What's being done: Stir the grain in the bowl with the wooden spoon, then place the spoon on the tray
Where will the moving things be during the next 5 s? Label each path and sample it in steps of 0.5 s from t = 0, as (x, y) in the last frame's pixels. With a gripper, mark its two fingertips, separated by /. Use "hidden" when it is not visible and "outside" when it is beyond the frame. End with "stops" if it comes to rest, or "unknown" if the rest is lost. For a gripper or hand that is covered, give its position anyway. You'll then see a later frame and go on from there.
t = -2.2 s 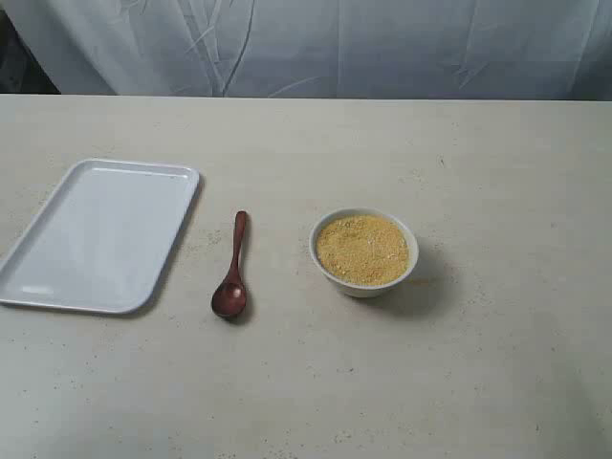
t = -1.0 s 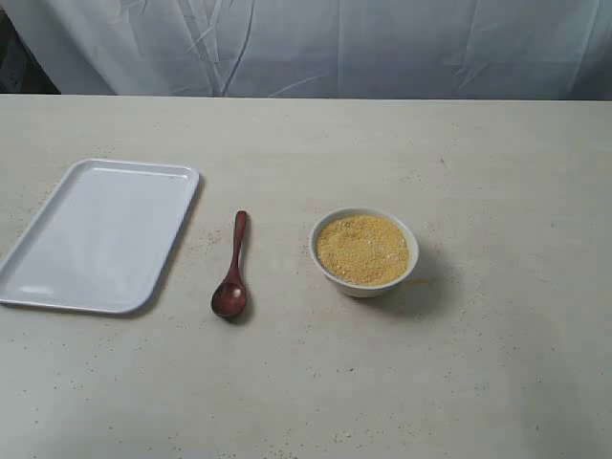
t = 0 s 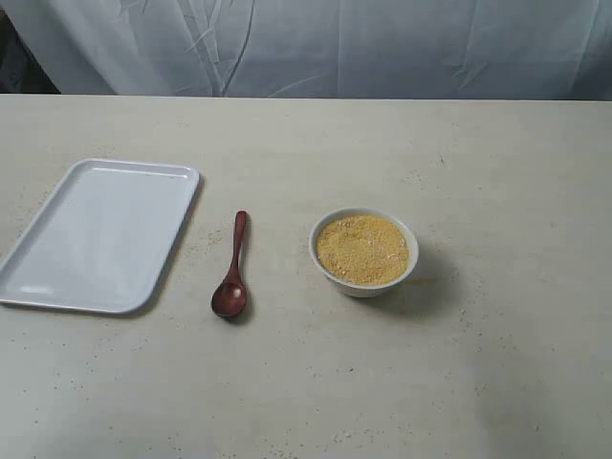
dark wooden spoon: (232, 270) (232, 270) (232, 270) (232, 270) (241, 261) (286, 216) (330, 171) (360, 153) (367, 189) (374, 226) (380, 233)
robot's right gripper: outside (348, 219)/(348, 219) (237, 211)/(237, 211) (220, 236)/(258, 225) (223, 244)/(260, 234) (240, 240)/(250, 237) (272, 149)/(283, 148) (372, 110)/(385, 111) (393, 174)/(404, 179) (389, 185)/(399, 191) (385, 187)/(415, 204)

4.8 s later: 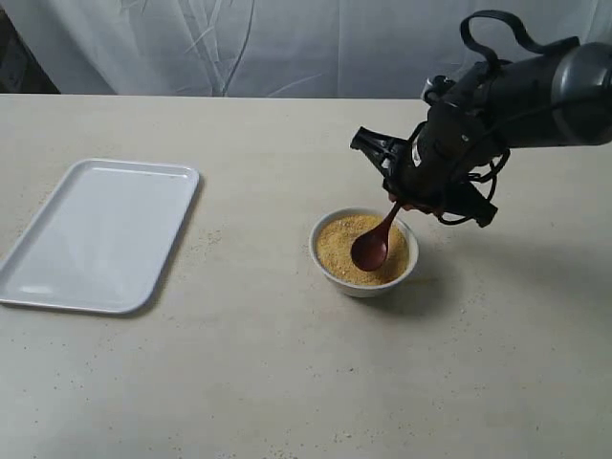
dark wooden spoon: (380, 234) (380, 232) (380, 230) (385, 235) (394, 244) stops
robot's right gripper: (396, 195)/(407, 201) (392, 182)/(432, 201) (391, 143)/(392, 143) (396, 194)/(397, 193) (414, 222)/(415, 221) (424, 161)/(424, 161) (447, 105)/(447, 105) (450, 95)/(451, 95) (500, 36)/(500, 36) (557, 138)/(557, 138) (496, 124)/(496, 124)

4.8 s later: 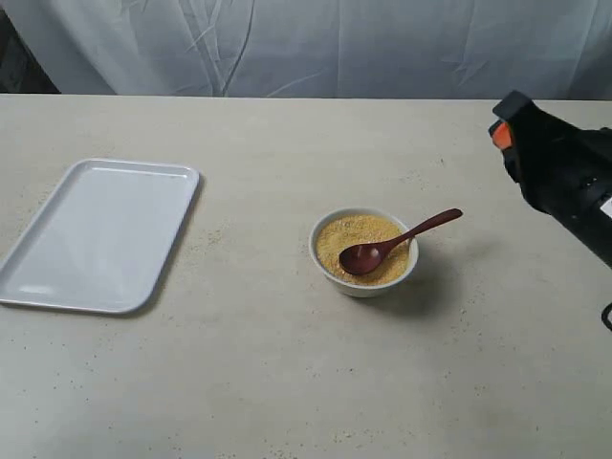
dark wooden spoon: (394, 244) (394, 244) (394, 244) (394, 244) (394, 244) (395, 242) (404, 222) (415, 171) (390, 175) (376, 180) (361, 185)
robot's right gripper: (501, 123)/(501, 123) (522, 116)/(522, 116) (581, 188)/(581, 189) (457, 237)/(457, 238) (450, 206)/(455, 234) (431, 205)/(433, 215) (440, 176)/(440, 182) (447, 90)/(451, 93) (391, 121)/(397, 120) (354, 160)/(360, 158) (360, 121)/(366, 120)

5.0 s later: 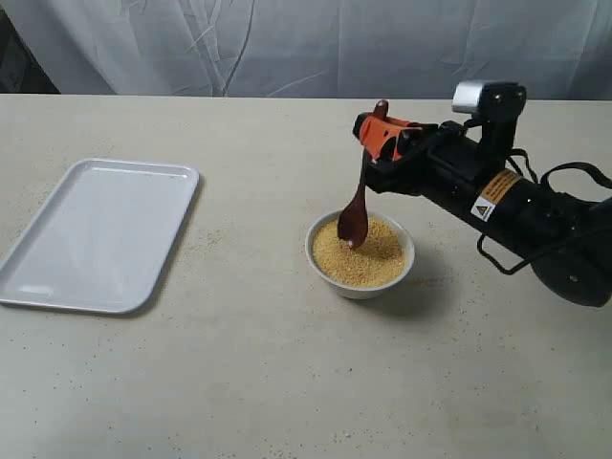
dark wooden spoon: (361, 185) (364, 190) (366, 196) (392, 168) (374, 159) (362, 185) (375, 183) (388, 169) (390, 169) (288, 100) (129, 160)
robot's right gripper: (360, 121)/(366, 120) (350, 154)/(356, 152) (369, 116)/(375, 112) (373, 112)/(380, 109) (361, 121)/(367, 120) (351, 127)/(357, 126) (381, 106)/(387, 106) (376, 136)/(382, 135) (378, 110)/(385, 108) outside (94, 81)/(100, 85)

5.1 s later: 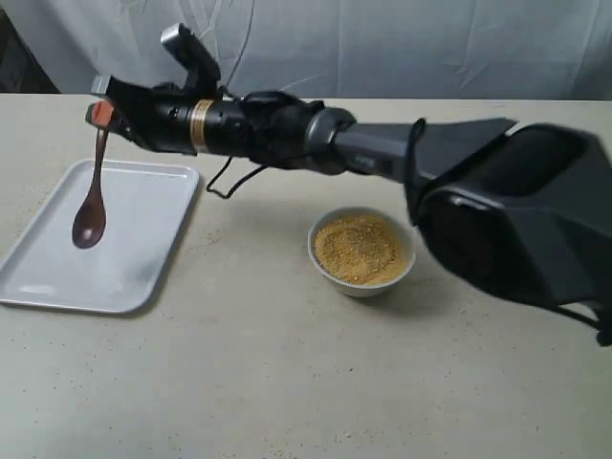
dark wooden spoon: (96, 180) (109, 228) (95, 229) (93, 242) stops
robot's right gripper: (89, 113)/(95, 117) (95, 167)/(138, 177) (78, 198)/(117, 176) (103, 173)/(141, 144) (70, 111)/(119, 91) (56, 112)/(59, 111) outside outside (373, 142)/(374, 142) (584, 154)/(584, 154) outside

